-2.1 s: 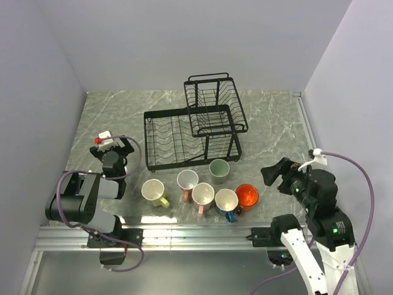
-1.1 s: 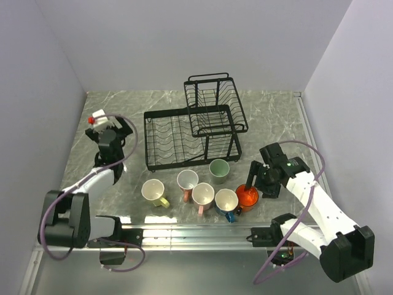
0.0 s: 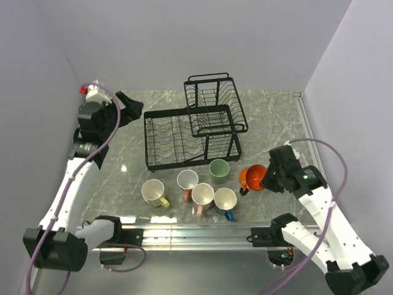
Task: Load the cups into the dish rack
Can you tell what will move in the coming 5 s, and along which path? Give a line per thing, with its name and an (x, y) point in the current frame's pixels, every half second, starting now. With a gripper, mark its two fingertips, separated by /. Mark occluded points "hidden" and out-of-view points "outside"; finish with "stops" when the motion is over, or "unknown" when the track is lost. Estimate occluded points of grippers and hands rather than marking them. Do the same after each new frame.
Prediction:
orange mug: (253, 178) (249, 132) (240, 120) (243, 116) (236, 96) (217, 83) (205, 77) (213, 85) (215, 89) (207, 87) (209, 89)
robot's left gripper: (125, 110)/(142, 103) (194, 104)/(201, 104) (223, 126)/(225, 129) (235, 135)/(235, 135) (217, 97)/(219, 97) (200, 89)/(202, 90) (191, 80)/(192, 81) (204, 90)/(205, 92) (200, 87)/(201, 89) (190, 86)/(191, 88) (181, 80)/(187, 89)
robot's right gripper: (262, 185)/(263, 185) (252, 133)/(253, 133) (243, 122)/(244, 123) (247, 122)/(248, 122) (249, 134)/(255, 136) (264, 151)/(272, 152) (270, 157)/(277, 160) (266, 161)/(273, 164) (265, 161)/(272, 164) stops

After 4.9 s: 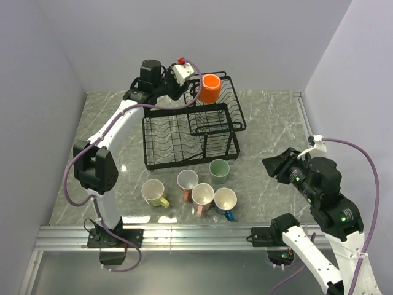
blue mug: (225, 203) (225, 203) (225, 203) (225, 203) (225, 203) (224, 200) (235, 191) (233, 149) (224, 118) (226, 113) (231, 106)
robot's left gripper: (182, 80)/(188, 89) (171, 69)/(182, 79) (159, 81)/(180, 86) (162, 127)/(180, 127) (164, 138)/(182, 138) (165, 142)/(183, 143) (176, 135)/(193, 136) (191, 107)/(199, 102) (201, 115)/(204, 112) (215, 121)/(217, 118) (227, 121)/(228, 119)
robot's right gripper: (264, 159)/(271, 161) (263, 163)/(270, 165) (246, 168)/(253, 169) (232, 194)/(240, 193) (231, 198)/(239, 198) (234, 198)/(234, 198) (248, 189)/(248, 189) (246, 147)/(246, 147) (234, 122)/(234, 122) (233, 118)/(233, 118) (237, 112)/(237, 112)

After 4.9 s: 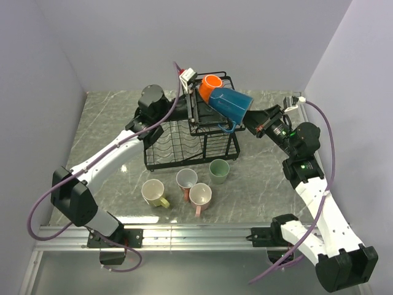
blue mug: (230, 106) (233, 104) (232, 106) (218, 101) (212, 101) (213, 105) (212, 103) (214, 105) stops
robot's left gripper: (226, 121)/(226, 119) (231, 121)/(231, 120) (221, 116)/(222, 116) (196, 93)/(199, 95) (199, 101)/(201, 103) (194, 94)/(202, 105) (187, 90)/(197, 102) (166, 83)/(183, 96) (164, 91)/(185, 102) (159, 99)/(181, 106) (153, 111)/(174, 117)
robot's right gripper: (237, 112)/(237, 112) (240, 111)/(240, 111) (240, 126)/(241, 126) (248, 152)/(249, 152) (255, 159)/(255, 159) (255, 162)/(255, 162) (252, 161)/(252, 161) (246, 169)/(246, 169) (241, 172)/(241, 172) (227, 176)/(228, 176) (228, 169)/(233, 170)

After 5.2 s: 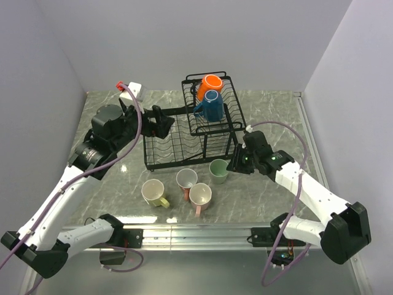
pale green cup: (219, 171) (223, 164) (228, 155) (226, 144) (213, 132) (213, 130) (215, 123) (214, 101) (217, 111) (215, 118) (217, 120)
robot's left gripper: (152, 112)/(173, 119) (161, 112)/(182, 117) (182, 111)/(198, 115) (209, 110)/(210, 108) (205, 126)/(202, 125) (204, 128)/(200, 126) (207, 119)/(205, 118) (202, 93)/(211, 92) (206, 106)/(219, 107) (205, 110)/(219, 115) (203, 112)/(224, 120)
robot's right gripper: (228, 169)/(233, 170) (225, 173)/(226, 173) (238, 167)/(238, 167) (240, 142)/(240, 142) (227, 130)/(227, 130) (224, 130)/(224, 130) (223, 135)/(231, 137) (245, 161)/(258, 165) (248, 168)/(262, 173) (248, 171)/(261, 175) (245, 171)/(259, 175)

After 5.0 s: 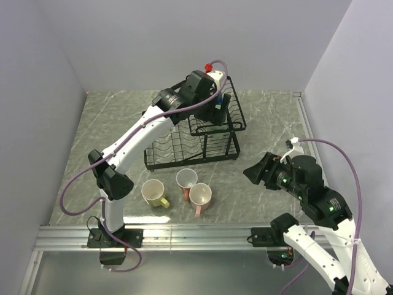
light pink mug: (200, 197) (200, 197) (200, 197) (200, 197) (207, 197) (216, 183) (218, 144) (218, 116) (217, 115) (216, 118) (202, 112)
robot's left gripper: (203, 112)/(224, 120) (188, 105)/(211, 111) (157, 123)/(178, 122) (152, 128)/(172, 125) (150, 132)/(171, 129) (154, 130)/(175, 127) (186, 115)/(193, 120) (197, 123)/(197, 128) (206, 129)/(205, 129) (219, 132)/(219, 132) (204, 129)/(205, 128)
robot's right gripper: (245, 171)/(258, 174) (234, 173)/(248, 175) (212, 187)/(226, 185) (204, 190)/(217, 187) (213, 192)/(213, 192) (232, 190)/(233, 190) (232, 134)/(232, 134) (235, 110)/(235, 110) (233, 111)/(234, 111) (229, 110)/(230, 109) (216, 129)/(226, 128)

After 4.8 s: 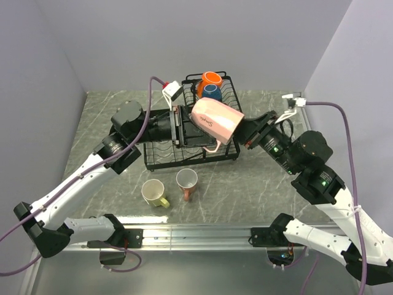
light pink mug: (217, 121) (173, 93) (163, 102) (172, 115) (181, 122) (180, 120) stops
salmon mug with white inside: (187, 182) (187, 182) (187, 182) (187, 182) (187, 182) (187, 182) (187, 182) (187, 182) (187, 182) (187, 182) (185, 190)
robot's left gripper: (215, 139)/(215, 138) (172, 108)/(174, 107) (157, 114)/(160, 114) (168, 126)/(171, 126) (177, 131)/(179, 132) (172, 128)/(181, 130) (169, 119)/(182, 122) (153, 105)/(168, 107) (142, 132)/(156, 132) (136, 140)/(151, 138) (134, 146)/(148, 144)
robot's right gripper: (224, 120)/(226, 119) (220, 141)/(232, 140) (241, 155)/(254, 154) (257, 163)/(270, 164) (259, 164)/(272, 166) (257, 163)/(269, 167) (249, 162)/(262, 166) (218, 162)/(231, 162) (195, 175)/(208, 170) (190, 182)/(199, 177) (192, 184)/(193, 184)

